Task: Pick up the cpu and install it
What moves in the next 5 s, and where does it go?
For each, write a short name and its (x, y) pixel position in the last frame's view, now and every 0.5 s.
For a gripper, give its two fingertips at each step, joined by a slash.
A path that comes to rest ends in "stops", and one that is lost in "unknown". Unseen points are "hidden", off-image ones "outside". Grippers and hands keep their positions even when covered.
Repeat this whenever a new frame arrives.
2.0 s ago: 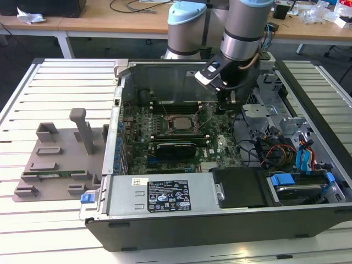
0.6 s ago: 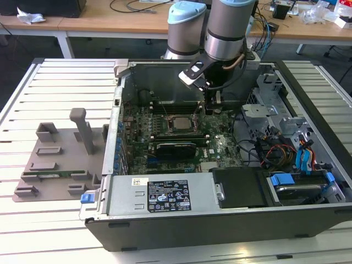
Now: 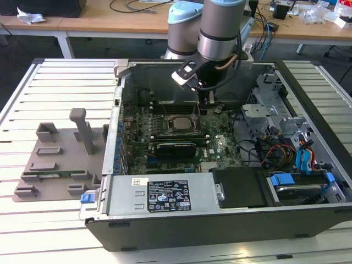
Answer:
metal CPU socket load plate: (195, 114) (187, 121) (183, 123) stops
gripper: (202, 114)/(202, 114) (198, 114)/(198, 114) (190, 115)/(190, 115) (177, 121)/(177, 121) (176, 123)/(176, 122) (176, 123)/(176, 123) (180, 123)/(180, 123) (181, 122)/(181, 121) (181, 121)/(181, 120) stops

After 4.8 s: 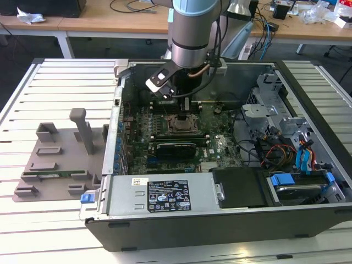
gripper: (181, 119)/(181, 119) (182, 118)/(182, 117) (182, 116)/(182, 116) (182, 115)/(182, 115) (182, 115)/(182, 115) (182, 114)/(182, 114) stops

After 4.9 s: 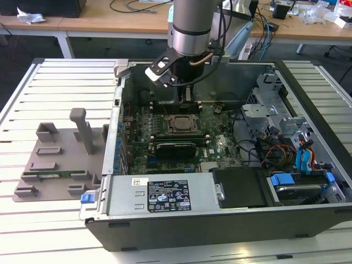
gripper: (182, 112)/(182, 112) (182, 111)/(182, 111) (182, 110)/(182, 109) (183, 108)/(183, 108) (183, 105)/(183, 105) stops

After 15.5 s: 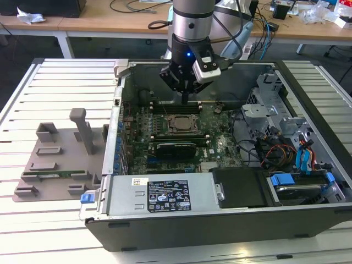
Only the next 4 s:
gripper: (185, 103)/(185, 103) (185, 103)/(185, 103) (185, 103)/(185, 103) (185, 103)/(185, 103) (185, 103)/(185, 103) (185, 103)/(185, 103) (174, 103)/(174, 103) (170, 103)/(169, 103) (168, 103)/(168, 103)

